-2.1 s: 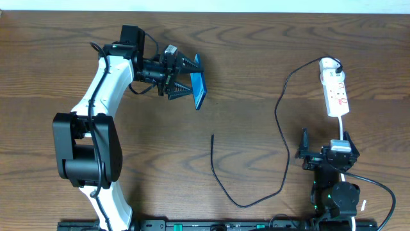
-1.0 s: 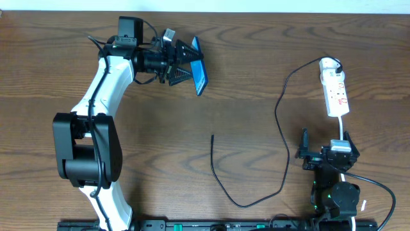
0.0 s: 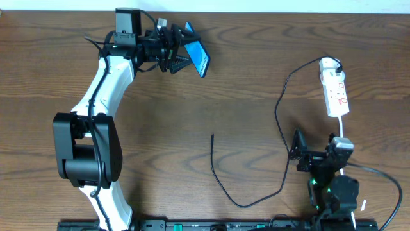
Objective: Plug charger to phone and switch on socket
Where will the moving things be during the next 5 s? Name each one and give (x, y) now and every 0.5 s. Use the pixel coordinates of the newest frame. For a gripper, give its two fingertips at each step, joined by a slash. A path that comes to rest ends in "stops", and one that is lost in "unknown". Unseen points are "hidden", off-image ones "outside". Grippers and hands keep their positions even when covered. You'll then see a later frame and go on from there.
blue-screen smartphone: (196, 50) (200, 50) (204, 51) (212, 50) (219, 52) (231, 56) (239, 59) (247, 61) (249, 61) stops
robot's left gripper: (192, 56)/(199, 37) (196, 57)/(203, 38) (201, 58)/(208, 39) (207, 56)/(215, 37) (215, 60)/(224, 40) (227, 66)/(237, 46) (233, 68)/(242, 48) (245, 71)/(255, 50) stops
robot's right gripper: (297, 131)/(328, 135) (281, 97)/(312, 94) (250, 81)/(270, 74) (238, 84)/(257, 75) (231, 85)/(252, 76) (226, 83)/(249, 74) (230, 73)/(255, 67) (233, 72)/(256, 67) (238, 71)/(251, 69) (244, 71)/(249, 70) (249, 70)/(249, 70)

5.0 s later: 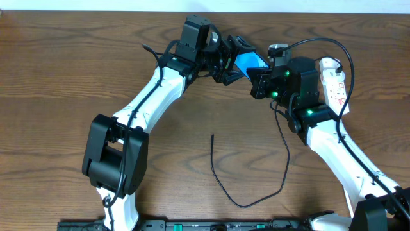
blue-screen smartphone: (250, 63) (249, 64) (265, 58) (268, 54) (259, 51) (245, 53) (237, 55) (233, 56) stops
robot's left gripper: (245, 71)/(255, 50) (242, 72)/(253, 47) (239, 72)/(249, 46) (233, 65)/(242, 39) (229, 60)/(238, 35) (227, 57)/(235, 32) (226, 52)/(235, 28) (225, 52)/(233, 26) (227, 53)/(234, 26) (227, 52)/(234, 27) (228, 47)/(232, 33)
robot's right gripper: (249, 70)/(249, 70) (249, 70)/(249, 70) (262, 65)/(262, 65) (264, 60)/(264, 60) (258, 54)/(258, 54) (244, 55)/(244, 55) (235, 59)/(235, 59) (232, 60)/(232, 60) (229, 57)/(229, 57) stops

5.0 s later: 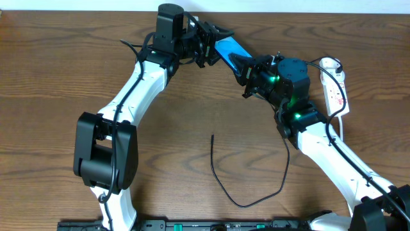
blue-screen smartphone: (232, 54) (232, 54) (233, 54) (233, 55) (206, 48) (178, 50) (161, 53) stops
robot's left gripper: (228, 47)/(232, 33) (231, 44)/(233, 38) (232, 41)/(233, 40) (232, 41)/(232, 40) (209, 33)/(209, 32) (176, 34)/(176, 33) (170, 34)/(170, 33) stops
robot's right gripper: (230, 57)/(230, 57) (228, 57)/(228, 57) (229, 57)/(229, 57) (231, 41)/(225, 70) (232, 41)/(228, 71) (223, 63)/(231, 80) (218, 119)/(241, 133) (209, 140)/(237, 145) (209, 146)/(238, 151) (207, 146)/(235, 149) (215, 144)/(232, 146)

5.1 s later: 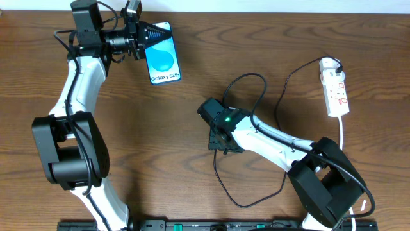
blue-screen smartphone: (161, 53) (161, 53) (161, 53) (161, 53) (161, 53) (161, 53) (162, 52) (161, 49) (139, 45) (138, 35) (138, 33)
black charging cable: (283, 139) (283, 139) (283, 139) (284, 139) (284, 139) (284, 139) (280, 140) (275, 141) (268, 135) (256, 128) (257, 124)
robot's left gripper: (170, 34)/(170, 34) (170, 34)/(170, 34) (170, 34)/(170, 34) (170, 34)/(170, 34) (170, 34)/(170, 34) (170, 34)/(170, 34) (170, 34)/(170, 34) (167, 30)/(167, 30) (144, 25)/(144, 25) (142, 13)/(142, 13) (142, 12)/(142, 12)
robot's right gripper: (216, 144)/(232, 146) (214, 141)/(233, 145) (215, 141)/(234, 145) (222, 141)/(229, 143) (225, 142)/(225, 142) (210, 141)/(210, 141) (189, 137)/(189, 137) (172, 126)/(172, 126) (167, 114)/(167, 114) (162, 96)/(162, 96) (175, 80)/(175, 80)

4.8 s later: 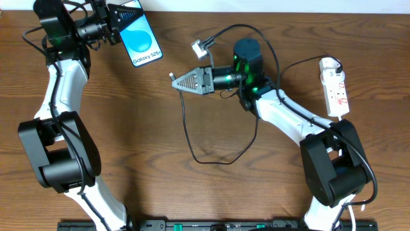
blue-screen smartphone: (138, 33) (138, 33) (138, 33) (144, 32) (150, 32) (153, 33) (156, 35) stops
robot's left gripper: (142, 12)/(141, 11) (142, 12)/(142, 11) (142, 12)/(142, 12) (145, 10)/(145, 10) (152, 10)/(152, 10) (162, 12)/(162, 11) (162, 13)/(162, 12) stops

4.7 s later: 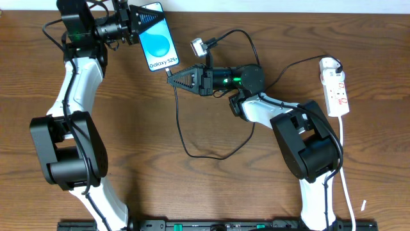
robot's right gripper: (169, 80)/(169, 80) (169, 80)/(169, 80) (169, 80)/(169, 80) (169, 81)/(169, 81) (169, 80)/(169, 80) (168, 79)/(168, 79) (168, 78)/(168, 78) (167, 76)/(167, 76) (167, 75)/(167, 75) (167, 73)/(167, 73) (168, 71)/(167, 71)

